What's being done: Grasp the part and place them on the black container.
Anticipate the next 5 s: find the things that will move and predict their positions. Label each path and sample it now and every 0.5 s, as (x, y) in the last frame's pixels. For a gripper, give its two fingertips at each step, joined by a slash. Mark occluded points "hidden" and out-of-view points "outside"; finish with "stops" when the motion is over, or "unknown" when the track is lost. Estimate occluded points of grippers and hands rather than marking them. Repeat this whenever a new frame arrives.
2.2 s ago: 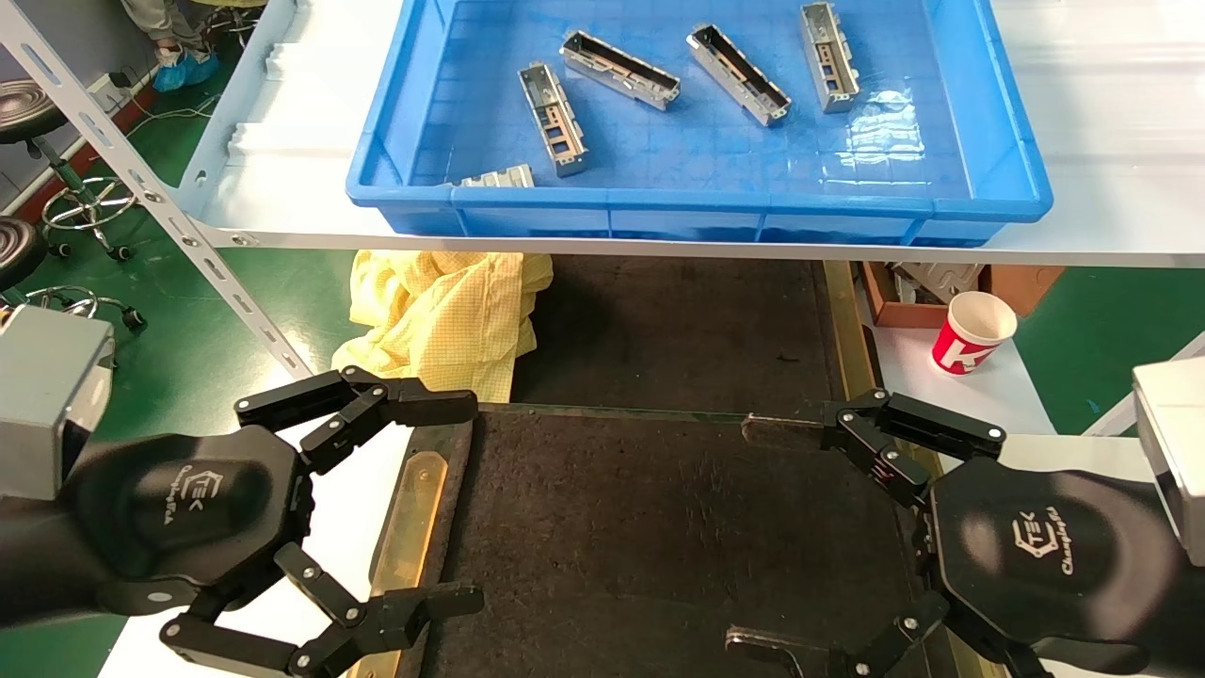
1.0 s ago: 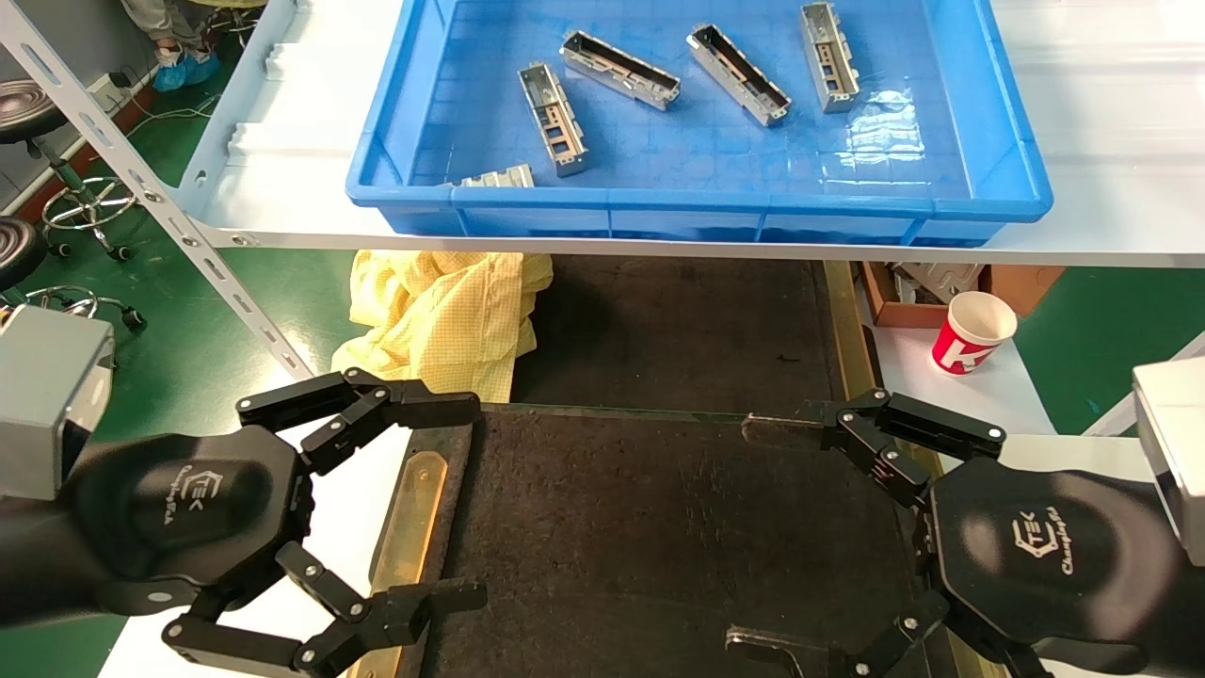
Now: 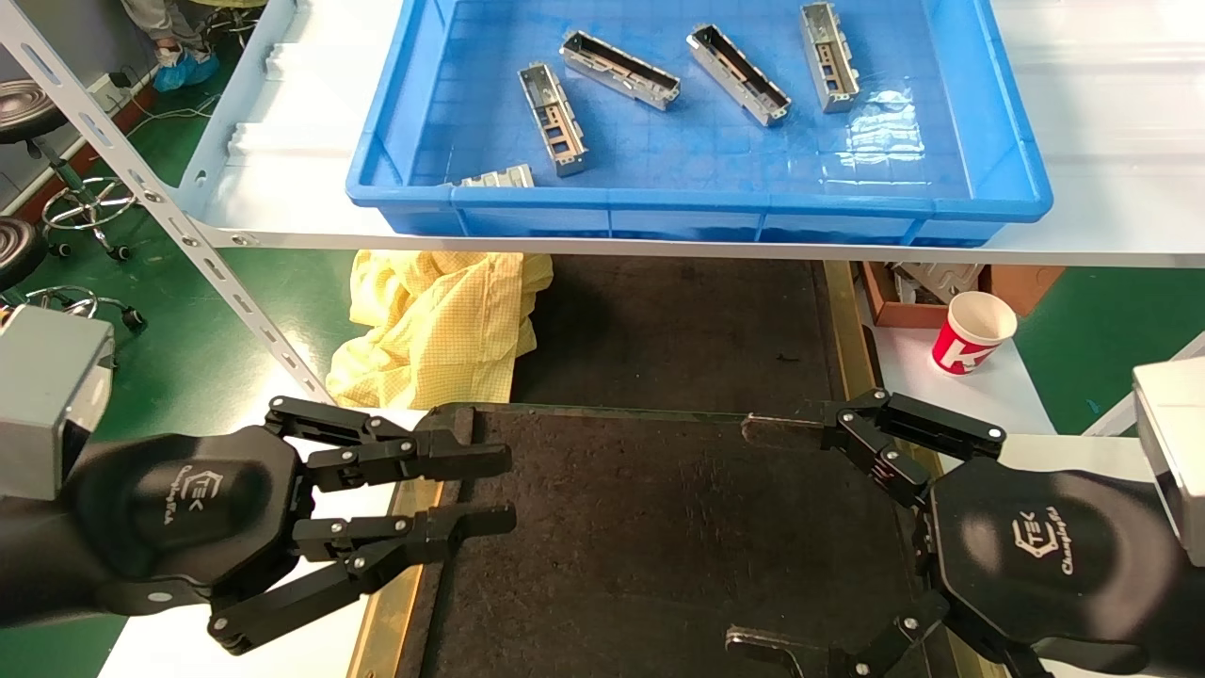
gray metal channel part: (738, 75) (738, 75) (738, 75) (738, 75) (738, 75) (738, 75) (738, 75) (738, 75) (738, 75) (737, 69) (730, 39)
robot's left gripper: (455, 509)/(455, 444) (460, 484)/(460, 467) (460, 479)/(460, 471) (460, 479)/(460, 471) (459, 486)/(460, 465) (453, 515)/(454, 440) (436, 548)/(439, 416) (424, 563)/(431, 407) stops
robot's right gripper: (764, 611)/(769, 442) (764, 611)/(769, 442) (764, 611)/(769, 442) (781, 477)/(796, 333) (783, 147)/(827, 65) (742, 60)/(797, 1) (724, 65)/(783, 10) (711, 89)/(771, 38) (713, 87)/(774, 43) (718, 92)/(767, 59) (731, 72)/(756, 56)

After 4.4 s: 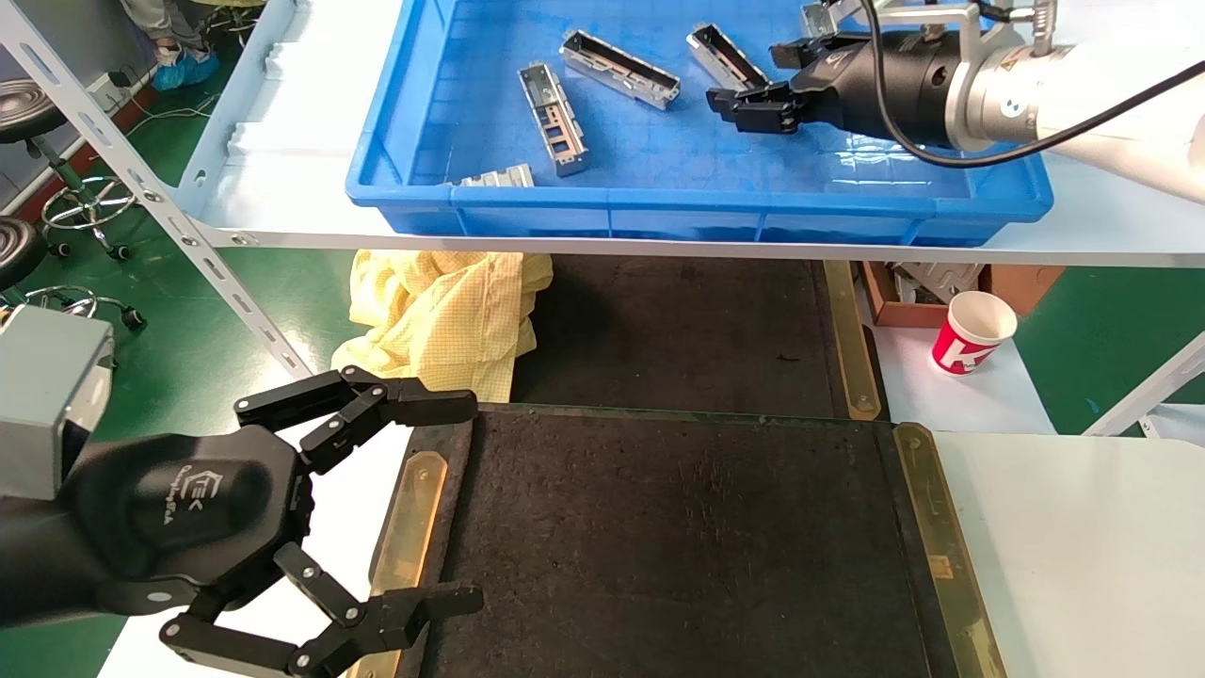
gray metal channel part: (738, 75) (731, 45) (724, 14) (711, 101) (695, 266) (664, 405) (615, 477) (581, 494) (561, 492) (539, 494) (523, 498)
robot's right gripper: (717, 91)/(769, 56) (726, 81)/(757, 61) (744, 21)/(759, 10) (731, 79)/(740, 62) (731, 258)/(736, 236) (685, 412)/(687, 391) (627, 485)/(629, 464) (585, 501)/(588, 482) (563, 498)/(567, 480) (540, 495)/(545, 478) (524, 515)/(529, 497)

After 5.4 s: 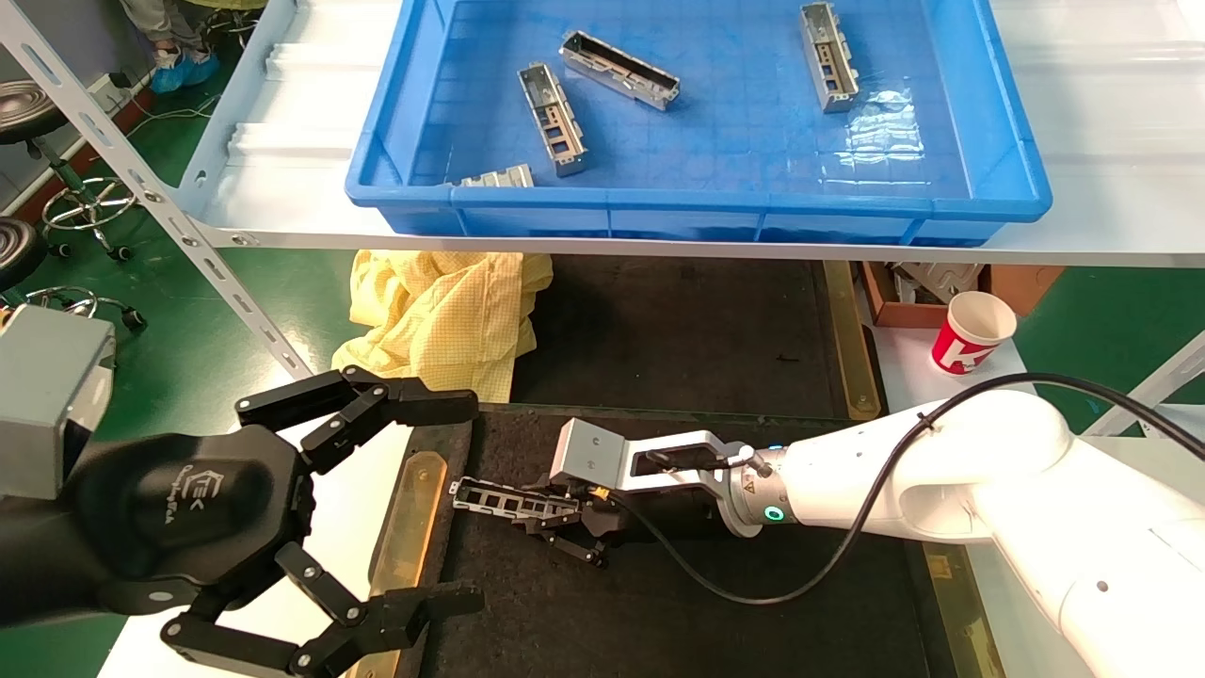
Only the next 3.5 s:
robot's right gripper: (521, 521)/(526, 502) (522, 521)/(530, 489) (519, 551)/(531, 483) (522, 564)/(536, 473) (531, 553)/(552, 456) (578, 533)/(601, 429) (654, 535)/(674, 414) (743, 590)/(752, 433)

